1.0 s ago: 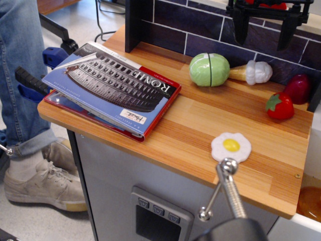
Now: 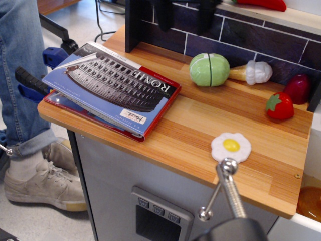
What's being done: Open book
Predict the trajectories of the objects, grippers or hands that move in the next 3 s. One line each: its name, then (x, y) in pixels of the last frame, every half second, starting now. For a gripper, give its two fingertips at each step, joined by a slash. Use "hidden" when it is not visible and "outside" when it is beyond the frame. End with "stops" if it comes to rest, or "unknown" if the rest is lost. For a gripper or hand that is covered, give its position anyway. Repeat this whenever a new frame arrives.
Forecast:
Rome book: (112, 91) (112, 91) (112, 91) (112, 91) (112, 91) (114, 85) (115, 79)
black gripper: (166, 30)/(203, 34) (104, 24)/(135, 29) (72, 37)/(98, 43) (66, 49)/(91, 55) (71, 61)/(97, 68) (81, 41)/(109, 45) (90, 21)/(121, 22)

